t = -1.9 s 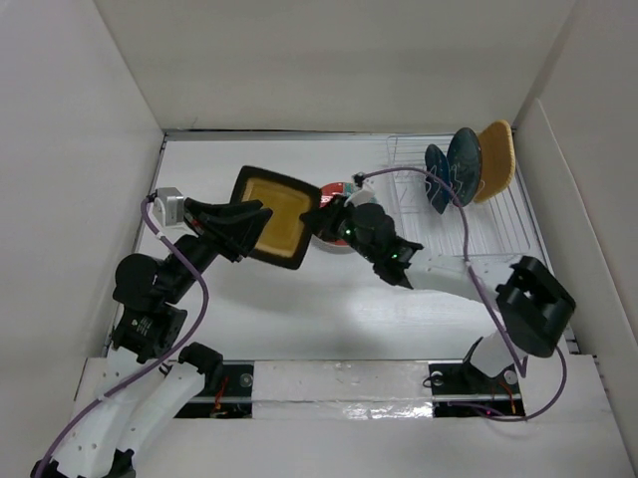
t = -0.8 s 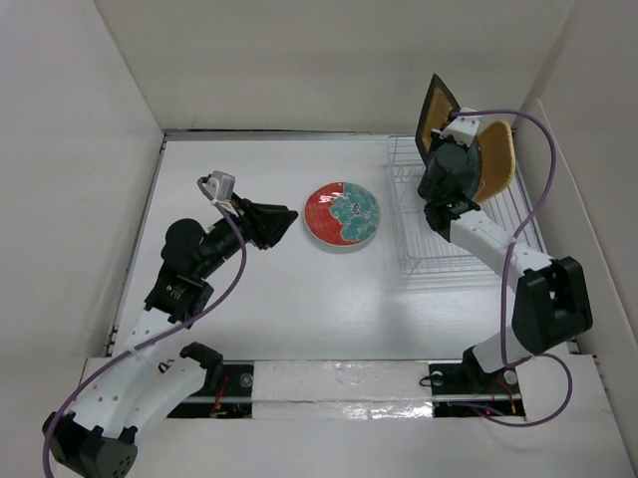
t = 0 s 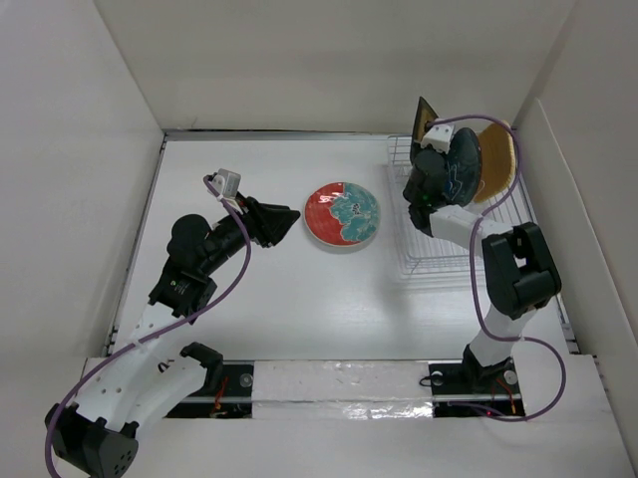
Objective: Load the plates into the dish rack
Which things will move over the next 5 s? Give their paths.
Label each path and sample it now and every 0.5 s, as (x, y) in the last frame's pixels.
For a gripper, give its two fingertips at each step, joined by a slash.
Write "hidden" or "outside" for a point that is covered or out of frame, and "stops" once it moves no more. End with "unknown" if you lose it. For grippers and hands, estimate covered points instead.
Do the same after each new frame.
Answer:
square black and amber plate: (426, 142) (423, 155) (424, 159) stops
round red and teal plate: (342, 214) (342, 214) (342, 214) (342, 214) (342, 214) (342, 214) (343, 214) (347, 214) (334, 220) (314, 214) (321, 212)
robot's left gripper: (290, 207)/(299, 211) (291, 208)/(299, 211) (293, 209)/(301, 212) (300, 212)/(308, 215) (307, 222)/(309, 222) (300, 236)/(309, 232) (306, 228)/(319, 222) (316, 219)/(319, 217) (303, 214)/(306, 213) (281, 206)/(284, 205) (287, 202)/(290, 202)
robot's right gripper: (441, 144)/(442, 144) (437, 158)/(438, 159) (435, 166)/(442, 169) (435, 165)/(447, 170) (442, 160)/(442, 160) (418, 178)/(418, 178) (411, 178)/(411, 178) (416, 180)/(416, 180) (406, 181)/(414, 181) (365, 195)/(384, 188) (351, 207)/(366, 197)

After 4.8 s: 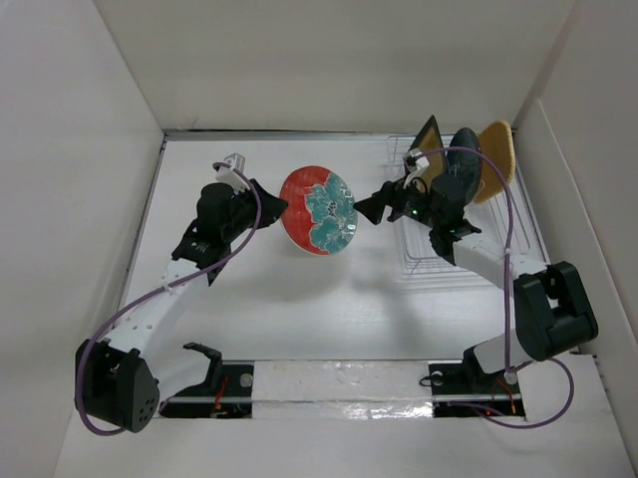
round red and teal plate: (318, 210) (327, 215) (329, 215) (338, 220) (388, 159) (427, 145) (421, 151) (418, 148) (414, 155) (410, 164) (410, 168)
robot's left gripper: (284, 202)/(287, 201) (290, 204)/(293, 203) (297, 201)/(299, 201) (282, 192)/(294, 193) (253, 187)/(275, 188) (257, 195)/(279, 196) (259, 196)/(282, 198) stops
robot's right gripper: (354, 204)/(370, 195) (350, 208)/(365, 198) (347, 208)/(351, 203) (358, 209)/(358, 208) (410, 160)/(411, 160) (453, 144)/(456, 144) (436, 149)/(438, 149) (437, 140)/(439, 140) (431, 147)/(433, 147) (428, 155)/(430, 155) (421, 163)/(432, 163)

